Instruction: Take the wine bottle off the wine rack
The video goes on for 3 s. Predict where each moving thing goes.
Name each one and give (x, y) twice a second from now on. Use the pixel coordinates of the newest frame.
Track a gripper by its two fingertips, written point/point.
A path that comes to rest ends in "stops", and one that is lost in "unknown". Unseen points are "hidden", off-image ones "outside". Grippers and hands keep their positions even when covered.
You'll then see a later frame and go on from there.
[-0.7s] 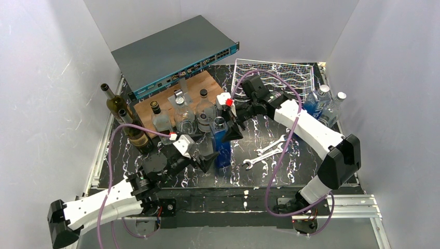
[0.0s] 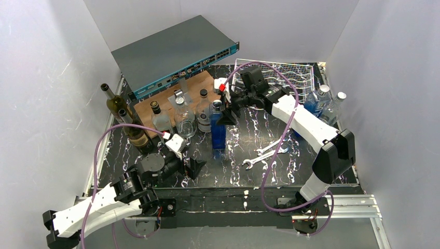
robot's left gripper: (191, 149)/(207, 161) (190, 150)/(206, 162) (192, 152)/(207, 164) (187, 146)/(204, 157) (181, 140)/(200, 149) (178, 140)/(197, 149) (175, 142)/(194, 150)
robot's right gripper: (215, 123)/(216, 109) (219, 127)/(219, 110) (224, 123)/(226, 103) (248, 113)/(256, 95) (270, 110)/(287, 96) (276, 115)/(295, 105) (278, 115)/(298, 106)

